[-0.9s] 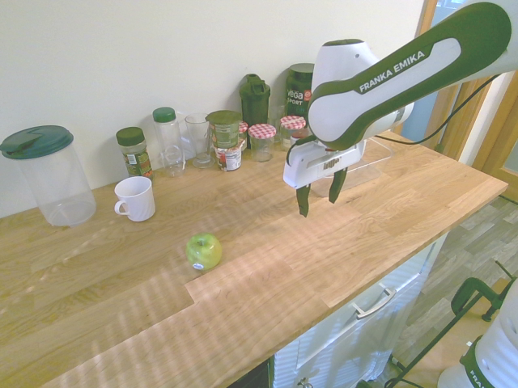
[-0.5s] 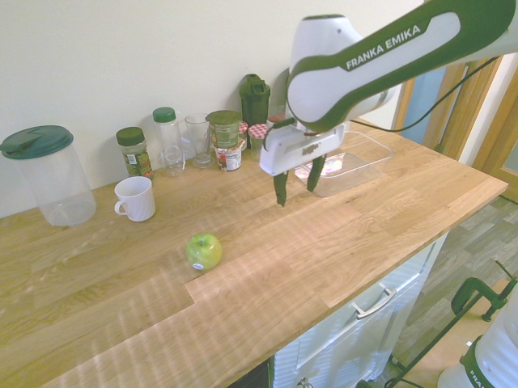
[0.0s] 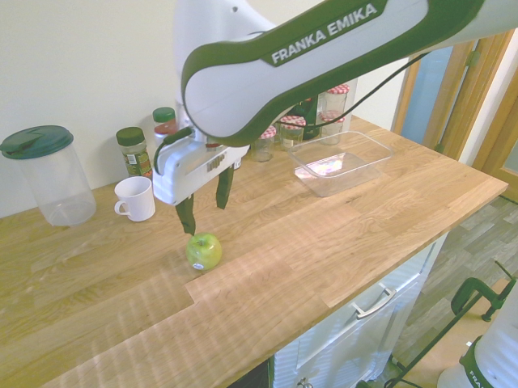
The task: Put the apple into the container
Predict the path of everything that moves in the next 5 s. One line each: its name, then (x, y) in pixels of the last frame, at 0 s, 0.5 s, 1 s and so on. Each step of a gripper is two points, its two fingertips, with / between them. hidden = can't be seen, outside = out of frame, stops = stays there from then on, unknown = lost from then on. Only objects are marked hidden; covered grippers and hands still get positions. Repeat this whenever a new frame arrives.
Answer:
green apple: (204, 251) (204, 251) (205, 246) (203, 258) (202, 260) (206, 259) (224, 242) (266, 134) (334, 126) (336, 140) (339, 153)
robot gripper: (192, 235)/(221, 209) (195, 263)/(216, 230) (196, 262)/(214, 228) (191, 277)/(208, 244) (190, 283)/(206, 250) (202, 278)/(216, 247) (220, 260)/(235, 230) (255, 145)/(279, 130) (323, 134)/(347, 125) (325, 147)/(349, 138) (328, 160)/(351, 152)

